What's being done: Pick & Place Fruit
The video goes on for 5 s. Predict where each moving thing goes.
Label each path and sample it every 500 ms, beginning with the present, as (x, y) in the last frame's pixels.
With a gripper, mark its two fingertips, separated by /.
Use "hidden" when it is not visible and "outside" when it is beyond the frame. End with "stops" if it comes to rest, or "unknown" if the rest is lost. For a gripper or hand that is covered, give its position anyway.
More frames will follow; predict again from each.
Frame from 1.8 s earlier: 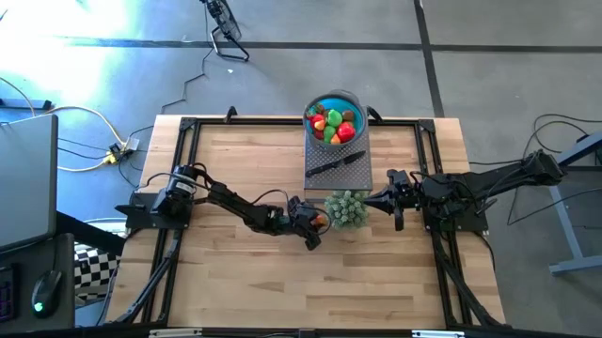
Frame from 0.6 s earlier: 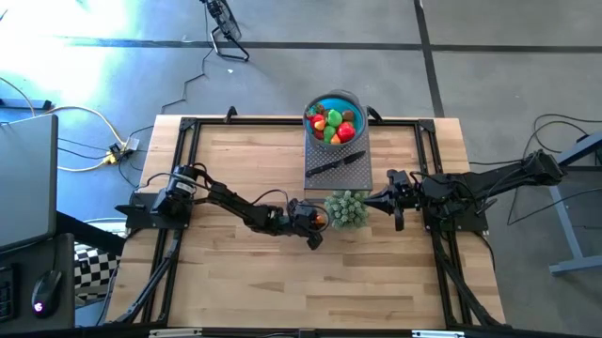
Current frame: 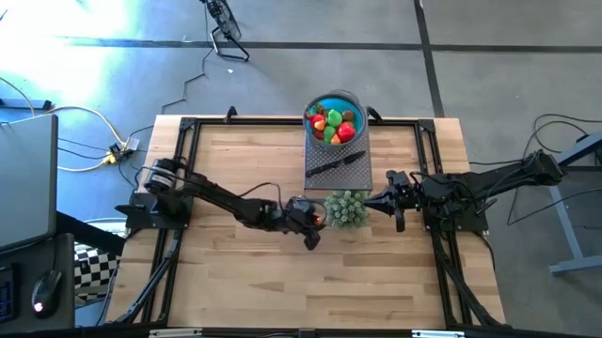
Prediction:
small orange toy fruit: (318, 219) (319, 205) (323, 176) (326, 137) (328, 126) (333, 127) (330, 124) (329, 122) (330, 127) hidden hidden
robot's left gripper: (322, 220)/(326, 226) (319, 214)/(322, 220) (330, 176)/(334, 182) (327, 130)/(332, 136) (327, 125)/(332, 131) (337, 124)/(342, 130) (328, 125)/(333, 130) (328, 116)/(334, 121) (330, 118)/(339, 126) (335, 120)/(341, 127) (347, 126)/(347, 126)

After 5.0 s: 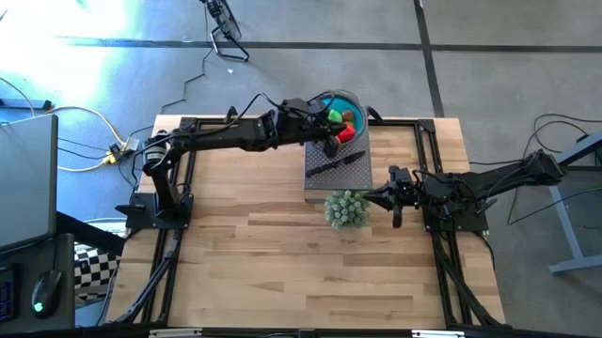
robot's left gripper: (347, 126)/(347, 126) (352, 138)/(352, 138) (353, 154)/(353, 154) (348, 172)/(348, 172) (319, 181)/(319, 181) (285, 182)/(285, 182) (262, 181)/(262, 181) (246, 179)/(246, 180) (237, 179)/(237, 180) (226, 182)/(226, 182) (230, 188)/(230, 188)
robot's right gripper: (363, 196)/(363, 196) (363, 200)/(363, 200) (363, 198)/(363, 198) (365, 195)/(365, 195) (369, 191)/(369, 191) (372, 186)/(372, 186) (373, 184)/(373, 184) stops

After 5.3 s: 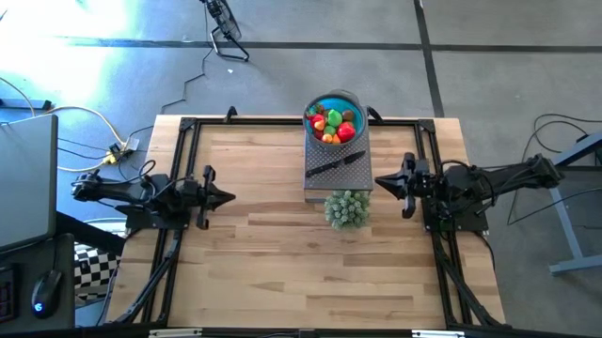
robot's right gripper: (375, 180)/(375, 180) (384, 175)/(384, 175) (398, 175)/(398, 175) (410, 171)/(410, 171) (401, 181)/(401, 181) (385, 202)/(385, 202) (380, 205)/(380, 205) stops

